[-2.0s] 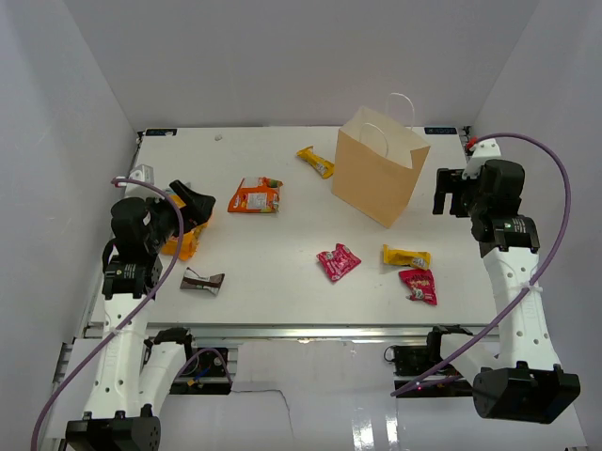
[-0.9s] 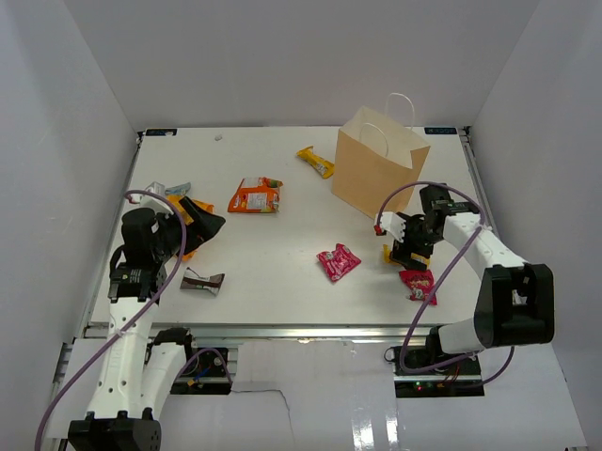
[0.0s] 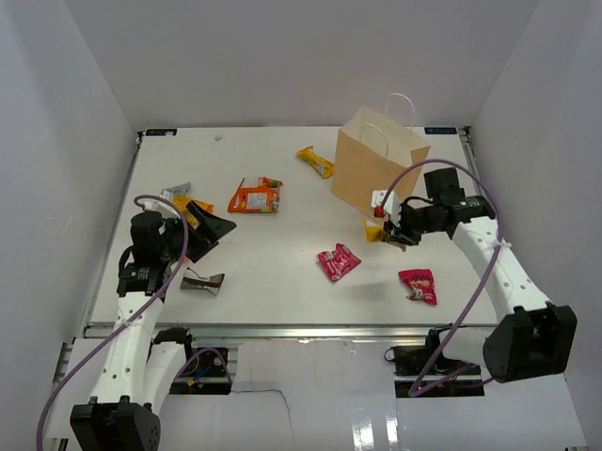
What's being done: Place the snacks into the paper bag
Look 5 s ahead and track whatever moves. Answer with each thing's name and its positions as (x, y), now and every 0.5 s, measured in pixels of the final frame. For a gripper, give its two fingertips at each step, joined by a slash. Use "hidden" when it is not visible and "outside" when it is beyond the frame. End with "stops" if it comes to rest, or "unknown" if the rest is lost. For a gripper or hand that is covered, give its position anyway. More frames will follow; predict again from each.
yellow snack bar: (384, 235) (389, 114) (389, 133) hidden hidden hidden hidden hidden hidden hidden hidden
orange and white snack pouch: (256, 195) (256, 195) (256, 195) (256, 195) (256, 195) (261, 195) (285, 190) (326, 207) (331, 181) (329, 185) (327, 185)
robot's left gripper: (218, 240)/(234, 224) (236, 245)/(251, 228) (243, 241)/(259, 221) (242, 207)/(259, 186) (249, 215)/(262, 193) (256, 203)/(260, 198) (276, 195)/(278, 195) (315, 218)/(316, 219) (324, 189)/(326, 191) (323, 196)/(325, 197) (321, 194)/(324, 197)
robot's right gripper: (385, 238)/(386, 232) (390, 116)/(394, 111) (382, 136)/(401, 125) (399, 152)/(426, 130) (409, 171)/(435, 153) (403, 190)/(423, 164) (355, 232)/(360, 199) (319, 203)/(338, 189) (339, 187)/(356, 167) (334, 194)/(342, 181) (335, 189)/(337, 186)

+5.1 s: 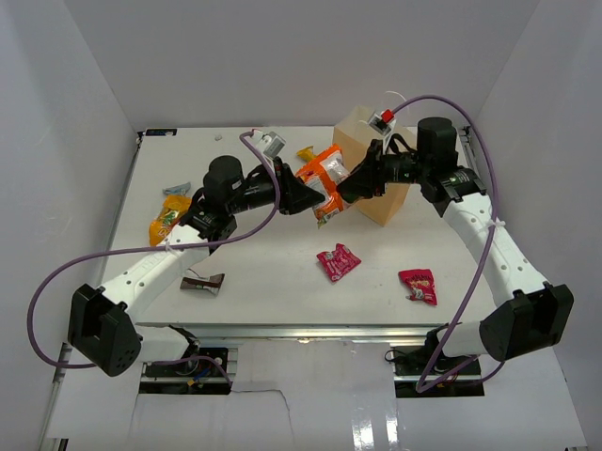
orange and white snack pouch: (326, 185) (348, 125) (393, 75) (381, 137) hidden hidden hidden hidden hidden hidden hidden
large yellow-orange snack bag: (183, 226) (183, 226) (183, 226) (183, 226) (186, 225) (193, 218) (216, 219) (264, 236) (267, 230) (277, 211) (310, 162)
robot's left gripper: (320, 192)/(325, 197) (303, 171)/(323, 183) (235, 194)/(261, 185) (188, 238)/(201, 210) (173, 250)/(182, 222) (179, 227)/(180, 225) (206, 214)/(206, 214) (256, 230)/(256, 230) (260, 226)/(260, 226) (258, 210)/(260, 203) (213, 160)/(231, 148)
robot's right gripper: (337, 186)/(338, 183) (359, 132)/(362, 128) (400, 80)/(405, 76) (384, 140)/(401, 125) (388, 136)/(420, 108) (375, 163)/(397, 128) (335, 238)/(329, 198) (282, 259)/(277, 224) (268, 260)/(270, 227) (277, 231)/(277, 228) (316, 148)/(318, 144)

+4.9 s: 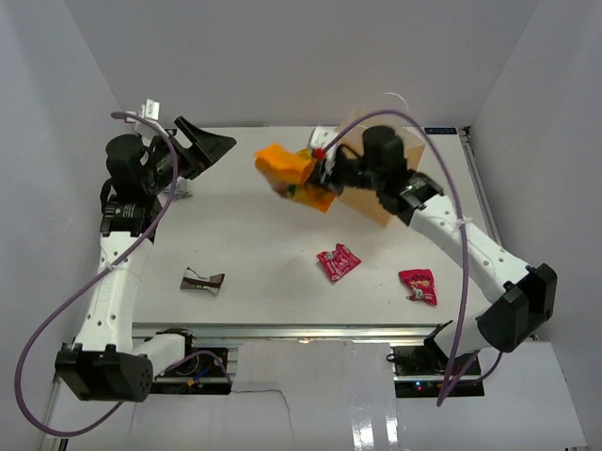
large yellow-orange snack bag: (297, 177) (381, 77) (379, 128) (378, 151) stops
brown snack bar: (202, 281) (202, 281) (202, 281) (202, 281) (209, 264) (267, 171) (355, 113) (370, 109) (365, 114) (371, 114) hidden
robot's left gripper: (218, 152)/(234, 140) (214, 251)/(227, 227) (206, 279)/(217, 250) (204, 293)/(215, 267) (212, 265)/(214, 262) (284, 133)/(285, 131) (373, 102)/(375, 100) (372, 116)/(380, 104) (364, 120)/(377, 105) (371, 117)/(380, 112) (372, 116)/(391, 111)
robot's right gripper: (303, 176)/(304, 172) (393, 80)/(396, 77) (383, 127)/(392, 118) (401, 114)/(431, 86) (397, 156)/(419, 125) (392, 199)/(412, 172) (395, 207)/(417, 183) (394, 219)/(416, 196) (398, 226)/(421, 204) stops

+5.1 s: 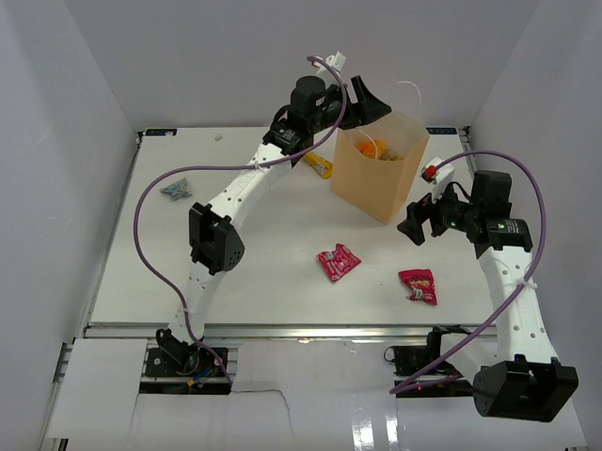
red snack packet: (419, 286) (419, 286) (419, 286) (419, 283) (399, 224) (394, 139) (382, 152) hidden hidden hidden hidden
robot's left gripper: (370, 112)/(390, 108) (284, 108)/(315, 108) (256, 240)/(279, 227) (278, 273)/(294, 255) (299, 275)/(318, 261) (317, 272)/(334, 265) (326, 270)/(327, 270) (330, 264)/(330, 264) stops
robot's right gripper: (398, 226)/(421, 206) (409, 275)/(431, 257) (411, 299)/(431, 279) (418, 288)/(423, 284) (400, 234)/(402, 231) (396, 112)/(398, 110) (385, 133)/(412, 117) (383, 228)/(392, 191) (366, 282)/(360, 249) (342, 274)/(328, 245) (331, 263)/(329, 261)

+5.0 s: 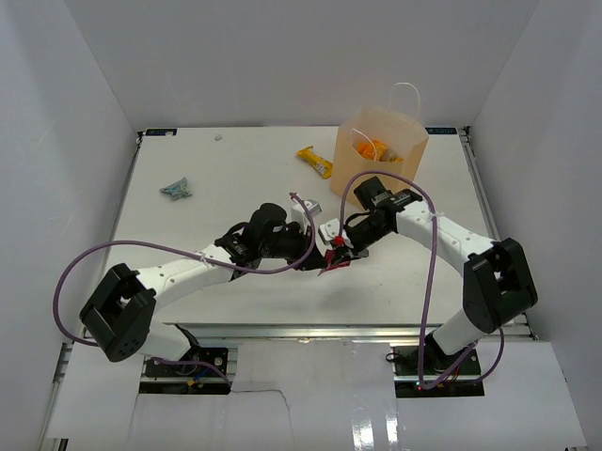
red snack packet: (336, 259) (358, 197) (386, 122) (389, 144) (389, 153) stops
small blue-grey snack packet: (176, 190) (176, 190) hidden hidden (176, 190) (179, 185) (217, 181) (314, 244) (325, 248) (330, 237) (354, 165)
robot's left gripper: (327, 264)/(327, 264) (286, 214)/(311, 220) (210, 219)/(229, 197) (171, 221)/(184, 195) (170, 211)/(176, 188) (176, 190)/(176, 189) (216, 188)/(217, 186) (312, 246)/(313, 245) (319, 248)/(320, 247) (308, 223)/(311, 216) (287, 158)/(300, 146)
robot's right gripper: (331, 263)/(330, 261) (345, 221)/(345, 219) (404, 81)/(407, 80) (381, 124)/(410, 113) (378, 174)/(400, 145) (377, 195)/(397, 165) (370, 242)/(369, 203) (329, 261)/(314, 231) (326, 250)/(322, 244) (329, 242)/(329, 241) (356, 162)/(356, 161)

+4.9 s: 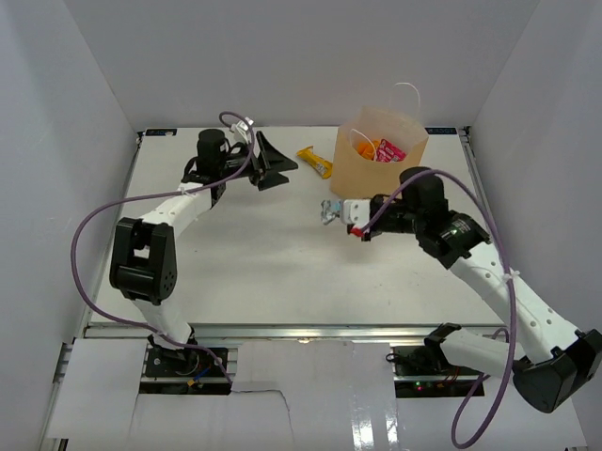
small blue-grey snack packet: (331, 211) (386, 102) hidden hidden hidden hidden hidden hidden hidden hidden hidden
yellow snack bar: (316, 162) (316, 162) (316, 162) (316, 162) (317, 162) (308, 167) (290, 175) (302, 221) (309, 231) (318, 221) (383, 120)
robot's left gripper: (289, 179)/(297, 166) (292, 131)/(308, 121) (288, 154)/(304, 140) (301, 172)/(314, 156) (308, 166)/(311, 161) (299, 172)/(299, 172) (282, 171)/(282, 171) (295, 218)/(295, 218) (304, 229)/(304, 229) (297, 217)/(306, 221) (268, 202)/(287, 211)
robot's right gripper: (337, 213)/(337, 213) (400, 97)/(401, 97) (380, 130)/(403, 124) (401, 147)/(427, 133) (400, 162)/(425, 147) (393, 181)/(413, 158) (364, 227)/(370, 198) (320, 222)/(336, 210) (309, 238)/(318, 233) (317, 230)/(317, 229) (377, 129)/(379, 127)

